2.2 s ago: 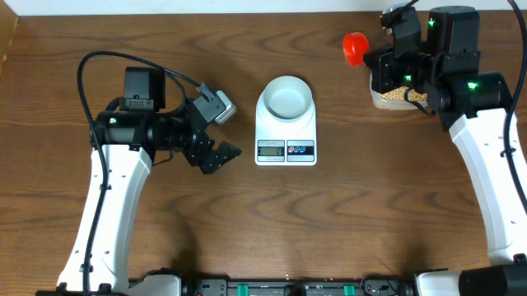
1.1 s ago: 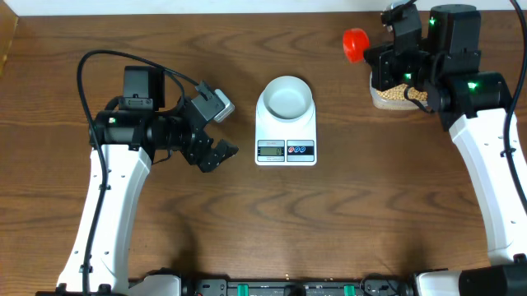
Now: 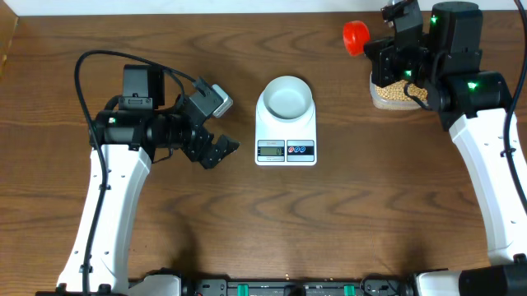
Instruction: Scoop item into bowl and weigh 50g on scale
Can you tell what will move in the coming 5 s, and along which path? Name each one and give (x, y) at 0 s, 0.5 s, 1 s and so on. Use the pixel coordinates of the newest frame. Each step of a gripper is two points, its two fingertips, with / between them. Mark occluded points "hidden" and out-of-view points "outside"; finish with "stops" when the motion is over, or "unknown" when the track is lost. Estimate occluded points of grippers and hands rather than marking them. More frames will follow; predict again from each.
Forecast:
red measuring scoop: (358, 40) (358, 40) (358, 40) (358, 44) (369, 50) (394, 52) (425, 49) (413, 74) hidden hidden hidden
robot's right gripper: (366, 47)/(366, 47) (366, 47)/(366, 47) (366, 47)/(366, 47) (366, 51)/(366, 51) (372, 58)/(372, 58) (403, 58)/(403, 58) (428, 56)/(428, 56) (419, 78)/(419, 78) (421, 86)/(421, 86) (419, 87)/(419, 87) (405, 90)/(405, 90)

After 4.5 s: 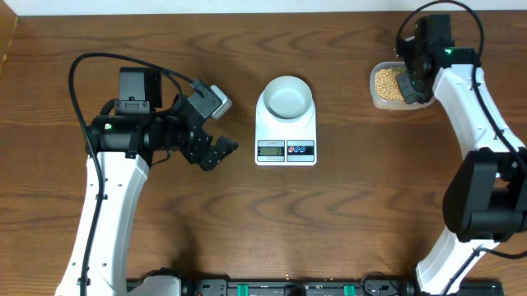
robot's right gripper: (419, 87)/(419, 87) (405, 90)/(405, 90) (409, 92)/(409, 92) (418, 91)/(418, 91) (419, 92)/(419, 92) (420, 94)/(420, 94) (417, 94)/(417, 94) (416, 95)/(416, 95) (414, 96)/(414, 96) (419, 96)/(419, 96) (423, 95)/(423, 95)

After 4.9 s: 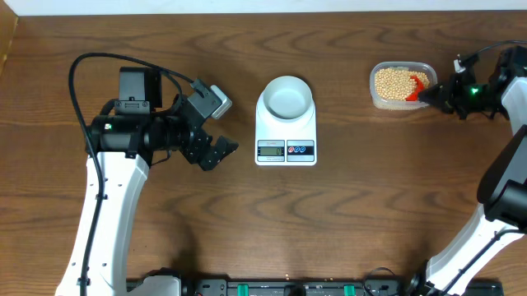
red measuring scoop: (413, 88) (420, 86) (423, 83) (423, 81) (413, 77) (397, 73) (380, 68) (364, 67) (347, 67) (335, 69) (330, 69)
robot's right gripper: (420, 95)/(420, 95) (430, 94)/(430, 94) (435, 90)/(435, 90) (435, 89)/(435, 89) (434, 85)/(434, 85) (420, 80)/(420, 80) (394, 78)/(394, 78) (381, 76)/(381, 76) (362, 76)/(362, 76) (351, 78)/(351, 78) (348, 78)/(348, 78)

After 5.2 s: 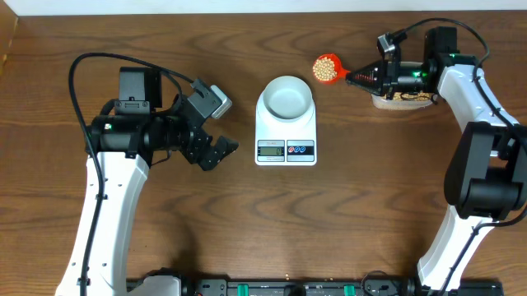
red measuring scoop: (329, 69) (322, 72) (314, 75) (310, 77) (304, 80) (301, 82) (299, 83) (298, 85) (297, 86) (297, 83) (297, 80)
robot's right gripper: (347, 78)/(347, 78) (339, 78)/(339, 78) (327, 84)/(327, 84) (325, 85)/(325, 85) (319, 88)/(319, 88) stops

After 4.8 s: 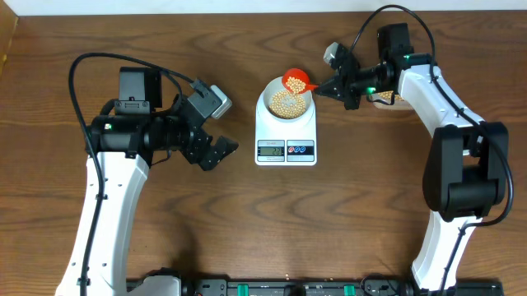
red measuring scoop: (297, 81) (294, 80) (291, 80) (295, 77) (297, 69) (349, 55) (407, 67) (408, 80) (406, 84) (400, 86) (412, 84)
robot's right gripper: (316, 90)/(316, 90) (317, 83)/(317, 83) (310, 88)/(310, 88) (312, 81)/(312, 81) (315, 78)/(315, 78) (381, 57)/(381, 57) (416, 78)/(416, 78) (416, 93)/(416, 93) (405, 98)/(405, 98) (402, 98)/(402, 98) (417, 94)/(417, 94)

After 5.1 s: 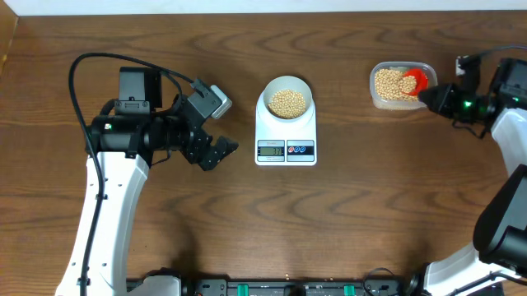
red measuring scoop: (414, 83) (414, 81) (406, 72) (386, 66) (351, 65) (318, 72) (300, 81) stops
robot's right gripper: (421, 94)/(421, 94) (421, 92)/(421, 92) (418, 84)/(418, 84) (401, 81)/(401, 81) (361, 77)/(361, 77) (332, 85)/(332, 85) (312, 94)/(312, 94) stops

